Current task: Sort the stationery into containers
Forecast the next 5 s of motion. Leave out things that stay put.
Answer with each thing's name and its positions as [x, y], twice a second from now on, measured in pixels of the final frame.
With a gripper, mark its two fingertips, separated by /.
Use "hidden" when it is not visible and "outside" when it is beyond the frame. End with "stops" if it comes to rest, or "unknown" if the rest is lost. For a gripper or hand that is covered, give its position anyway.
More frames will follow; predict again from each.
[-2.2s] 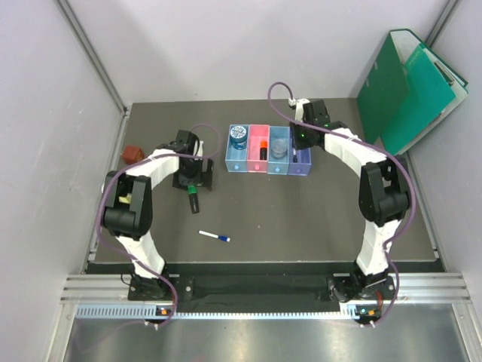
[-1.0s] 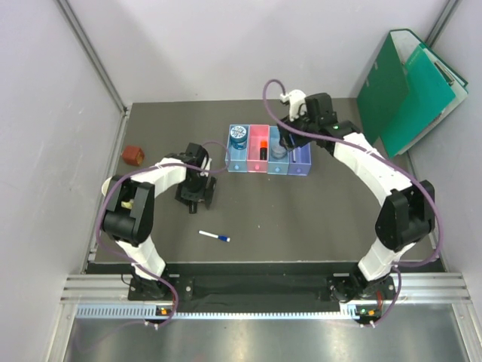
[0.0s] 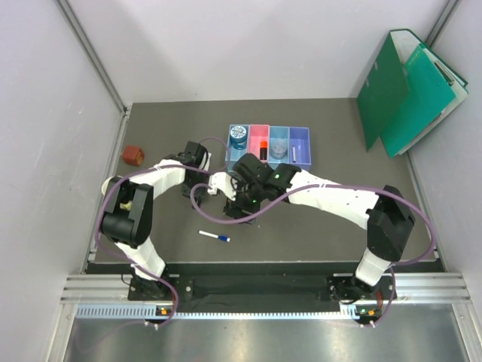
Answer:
black highlighter with green cap: [197, 197] hidden [185, 150] hidden [226, 126] [260, 126] hidden hidden hidden [254, 152] [254, 152]
white marker with blue cap: [215, 236] [215, 236] [215, 236] [213, 235] hidden hidden hidden hidden hidden [312, 144] [300, 151]
robot's left gripper: [195, 199]/[201, 200] [190, 182]/[197, 183] [182, 154]/[189, 155] [190, 134]/[197, 135] [220, 128]/[226, 129] [258, 129]/[263, 129] [265, 142]/[270, 142] [261, 146]/[267, 147] [253, 140]/[268, 144] [254, 116]/[264, 121] [288, 131]/[287, 126]
robot's right gripper: [238, 221]/[240, 203] [230, 242]/[230, 222] [222, 244]/[223, 226] [219, 235]/[219, 235] [254, 207]/[254, 207] [306, 153]/[306, 153] [315, 140]/[316, 140] [312, 142]/[312, 141] [314, 144]/[314, 144] [321, 147]/[321, 147] [302, 153]/[302, 152]

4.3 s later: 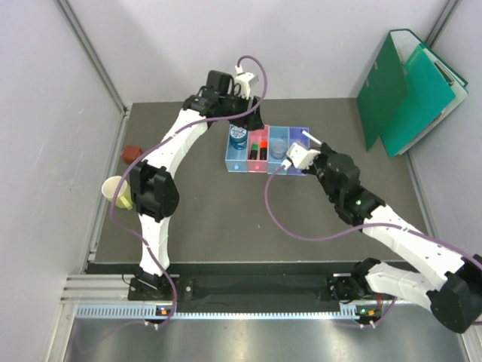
white marker with blue cap: [316, 141] [304, 148] [293, 154] [291, 152] [288, 150] [285, 148] [284, 146] [286, 145] [288, 144] [290, 145] [291, 146]
robot's left gripper: [250, 122]/[263, 127] [282, 124]/[282, 121] [290, 132]/[288, 128] [285, 141]/[283, 136] [284, 144]/[281, 140] [284, 142]/[281, 139] [284, 145]/[282, 143] [285, 143]/[282, 141] [284, 147]/[282, 145] [282, 149]/[282, 149] [290, 150]/[290, 150]
robot's right gripper: [322, 144]/[323, 144] [307, 154]/[307, 154] [299, 152]/[299, 152] [299, 146]/[299, 146] [292, 141]/[292, 141] [296, 144]/[296, 143] [287, 141]/[287, 141] [293, 145]/[293, 145] [290, 135]/[290, 135] [286, 136]/[284, 126] [305, 141]/[319, 121]

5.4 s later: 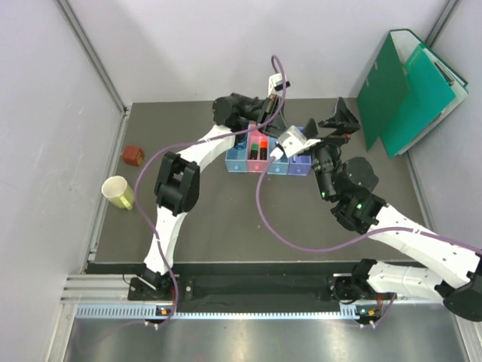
white marker with blue cap: hidden hidden [267, 97] [266, 97] [263, 96] [262, 97] [264, 95] [268, 92] [271, 89] [290, 108] [301, 138]
robot's left gripper: [294, 141]/[294, 141] [308, 144]/[308, 144] [273, 111]/[272, 111] [267, 106]/[267, 106] [261, 103]/[261, 104] [260, 104]/[259, 105] [259, 105]/[258, 105] [259, 105]/[258, 105] [262, 113]/[253, 113] [252, 99]/[241, 105] [247, 88]/[234, 105]
robot's right gripper: [312, 117]/[339, 98] [302, 102]/[337, 79] [350, 68]/[401, 52] [273, 127]/[296, 100] [276, 127]/[293, 107] [270, 111]/[283, 94] [258, 98]/[267, 85] [263, 91]/[264, 89] [268, 84]/[270, 81] [288, 104]/[291, 102] [296, 143]/[299, 141]

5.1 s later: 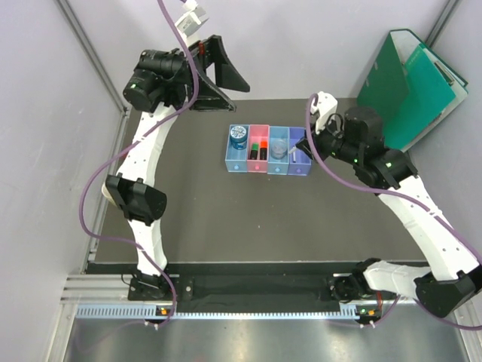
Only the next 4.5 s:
white marker with blue cap: [301, 143] [305, 141] hidden [300, 135] [297, 133] [299, 132] [300, 144] [301, 153] stops
robot's left gripper: [248, 88]/[234, 106] [235, 78]/[222, 107] [206, 30]/[210, 60] [175, 73]/[201, 83] [160, 91]/[188, 100] [155, 96]/[184, 106] [156, 99]/[184, 109] [156, 99]/[184, 109] [161, 106]/[188, 117] [153, 130]/[179, 138]
robot's right gripper: [298, 143]/[300, 140] [301, 141]/[304, 138] [296, 158]/[298, 156] [298, 136]/[300, 134] [292, 134]/[294, 133] [299, 127]/[301, 126] [299, 142]/[300, 141] [291, 152]/[303, 144] [299, 137]/[318, 123] [342, 150]/[372, 133]

